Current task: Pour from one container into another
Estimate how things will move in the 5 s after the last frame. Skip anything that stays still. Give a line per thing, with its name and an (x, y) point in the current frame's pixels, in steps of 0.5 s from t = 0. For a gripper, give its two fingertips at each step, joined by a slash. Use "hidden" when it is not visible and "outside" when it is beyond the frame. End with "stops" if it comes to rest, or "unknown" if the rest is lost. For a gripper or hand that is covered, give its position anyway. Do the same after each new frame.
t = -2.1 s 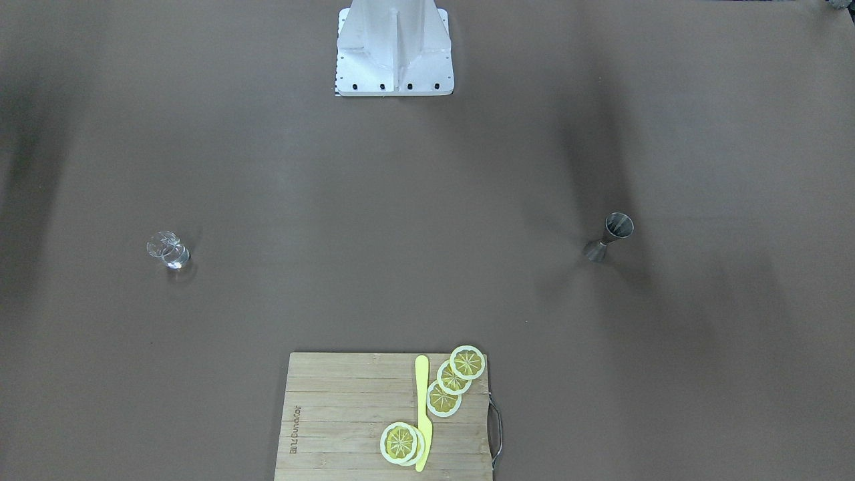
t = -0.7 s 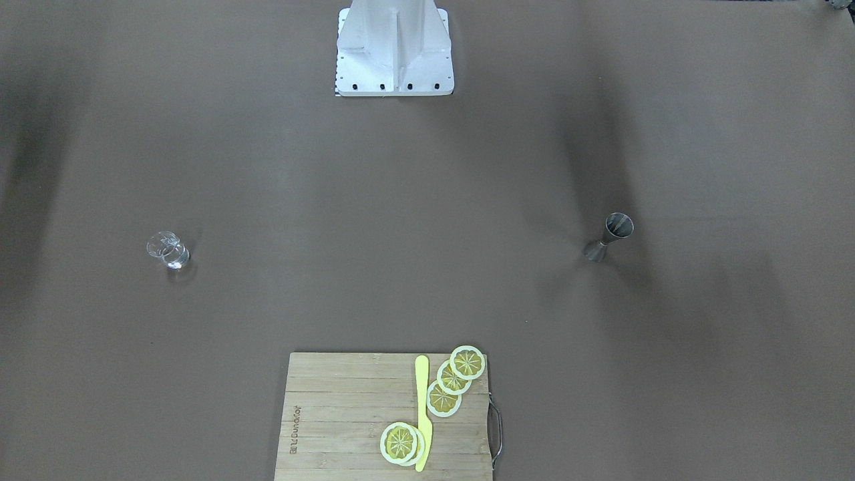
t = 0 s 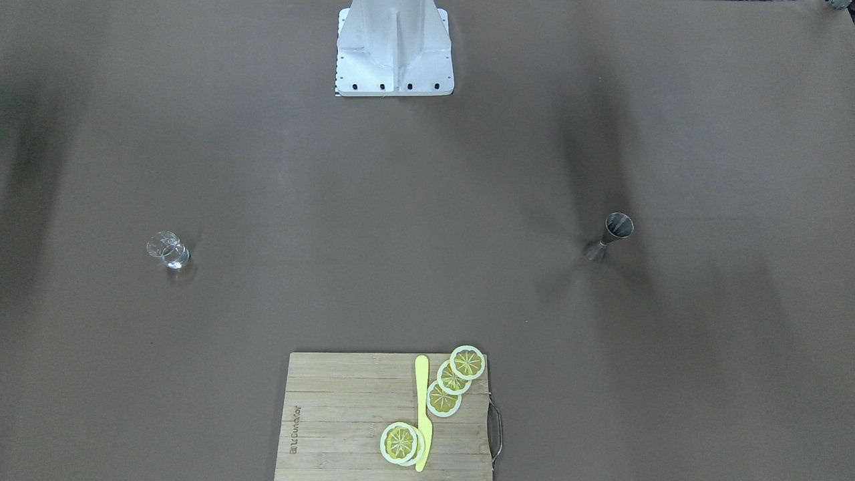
robot's left gripper: outside outside outside outside outside/(838, 169) outside/(817, 193) (827, 233)/(778, 200) (760, 226)/(724, 192) (711, 220)/(682, 187) (663, 218)/(637, 186) (613, 224)/(587, 194)
robot's right gripper: outside outside outside outside outside (85, 181)/(32, 216) (113, 177)/(64, 215) (89, 173)/(50, 214) (87, 180)/(51, 221) (96, 199)/(64, 241) (107, 199)/(81, 242)

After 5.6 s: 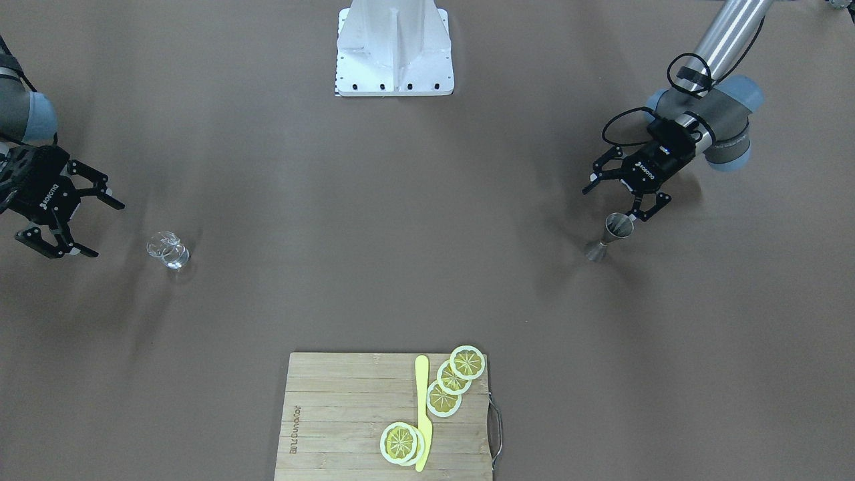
robot's left gripper: (617, 226)/(587, 196) (654, 233)/(617, 206) (653, 234)/(615, 209) (622, 222)/(584, 200) (650, 222)/(607, 209) (641, 227)/(599, 215) (634, 236)/(592, 228) (629, 244)/(588, 237) (626, 248)/(590, 244) (627, 250)/(593, 246) (620, 252)/(594, 249)
robot's right gripper: (125, 216)/(101, 260) (140, 216)/(120, 259) (149, 230)/(130, 270) (165, 241)/(143, 283) (173, 232)/(153, 273) (177, 231)/(157, 271) (182, 233)/(162, 273) (184, 235)/(164, 274) (185, 236)/(166, 274) (187, 240)/(169, 276) (189, 245)/(172, 278)

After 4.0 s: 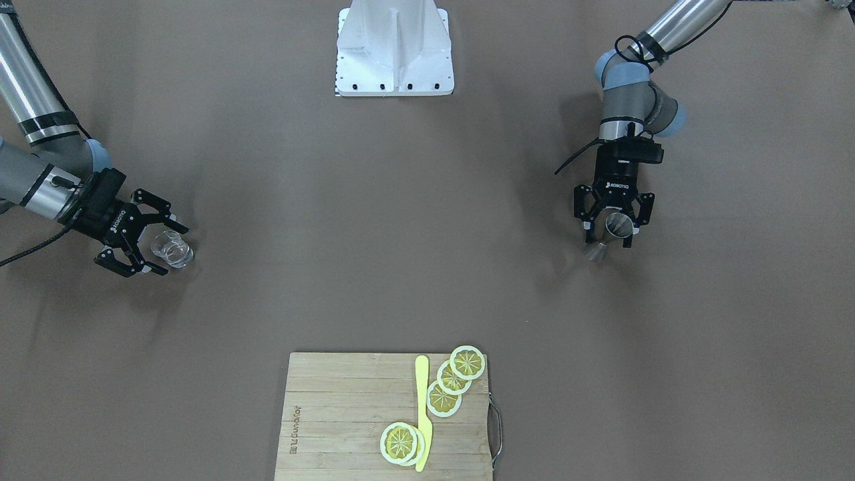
small clear glass cup: (172, 249) (172, 249) (171, 249) (170, 249) (167, 251) (164, 254) (175, 251) (185, 249) (222, 232) (287, 200) (353, 168)
steel double-cone jigger: (609, 237) (609, 237) (609, 237) (604, 236) (581, 226) (558, 217) (546, 215) (534, 213) (528, 210) (530, 206) (532, 202)
robot's left gripper: (626, 249)/(591, 244) (626, 250)/(593, 246) (619, 252)/(595, 250) (609, 253)/(599, 252) (602, 247)/(590, 246) (565, 239)/(553, 237) (538, 238)/(527, 235) (533, 237)/(521, 234) (529, 232)/(517, 229) (530, 225)/(518, 221) (530, 222)/(518, 219)
robot's right gripper: (185, 236)/(167, 274) (187, 241)/(169, 276) (190, 245)/(173, 278) (191, 247)/(175, 278) (192, 252)/(180, 275) (188, 255)/(175, 278) (184, 259)/(170, 284) (208, 256)/(192, 284) (241, 232)/(223, 262) (290, 202)/(272, 232) (364, 176)/(350, 203)

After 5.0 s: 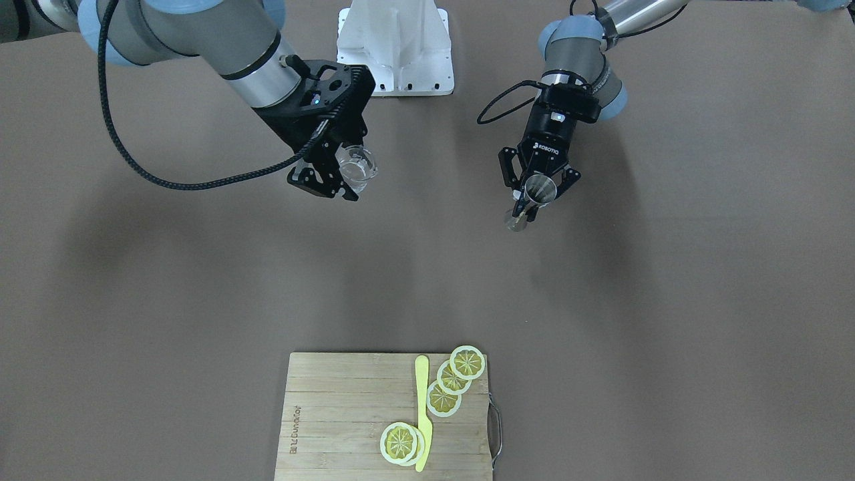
small clear glass cup: (355, 167) (376, 160) (397, 152) (418, 145) (413, 142) (406, 139) (401, 138) (398, 140) (395, 143) (392, 146) (395, 155)
steel double-cone jigger: (532, 202) (537, 205) (543, 209) (549, 212) (526, 211) (501, 210) (471, 206) (458, 199) (448, 193) (438, 187) (435, 185)
robot's left gripper: (530, 222)/(518, 219) (534, 225)/(522, 222) (538, 231)/(526, 227) (548, 233)/(536, 230) (538, 233)/(527, 230) (517, 232)/(506, 229) (468, 224)/(458, 220) (437, 208)/(427, 204) stops
robot's right gripper: (366, 175)/(352, 202) (403, 155)/(391, 181) (418, 159)/(408, 185) (422, 154)/(412, 180) (421, 150)/(411, 177) (411, 148)/(400, 175) (405, 147)/(394, 174) (402, 149)/(392, 175) (386, 151)/(380, 176) (386, 152)/(383, 177) (391, 159)/(390, 185)

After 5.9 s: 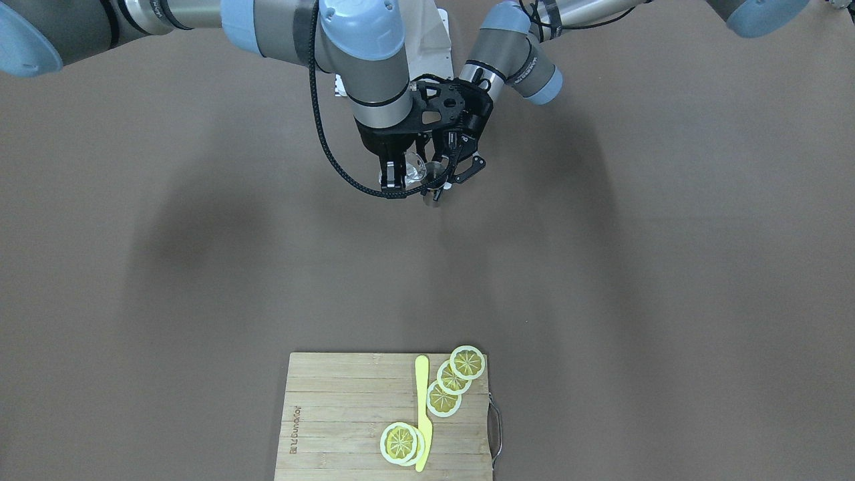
robot's right gripper: (399, 173)/(399, 198) (397, 174)/(397, 199) (392, 172)/(393, 197) (391, 167)/(394, 191) (389, 169)/(395, 194) (391, 164)/(397, 188) (390, 159)/(395, 184) (390, 158)/(395, 183) (394, 159)/(400, 184) stops

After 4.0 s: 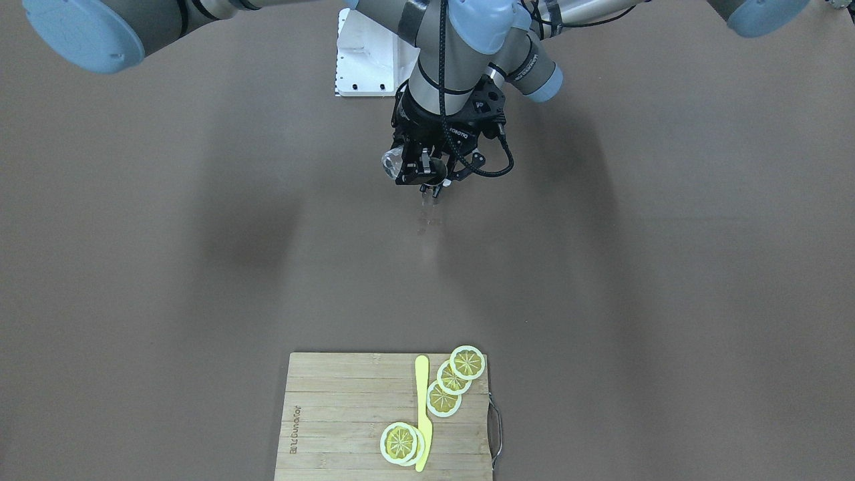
small clear glass cup: (406, 163) (407, 164) (409, 164) (404, 163) (398, 162) (378, 158) (315, 157) (255, 187) (220, 210) (192, 231) (168, 248)
steel double-cone jigger: (432, 180) (432, 180) (432, 179) (432, 179) (432, 178) (435, 178) (451, 178) (494, 180) (538, 183) (582, 187) (621, 191)
robot's left gripper: (433, 199)/(423, 195) (433, 199)/(423, 195) (433, 199)/(423, 194) (433, 199)/(423, 194) (433, 198)/(423, 193) (434, 198)/(425, 193) (454, 198)/(444, 193) (493, 198)/(483, 194) (542, 204)/(531, 201) (586, 207)/(574, 205) (621, 211)/(610, 210)
robot's right gripper: (394, 159)/(400, 184) (396, 159)/(402, 184) (397, 160)/(403, 185) (394, 158)/(401, 183) (392, 158)/(399, 182) (369, 164)/(373, 187) (300, 168)/(298, 193) (255, 195)/(251, 220) (230, 225)/(225, 250) (204, 238)/(195, 264) (191, 249)/(181, 275)

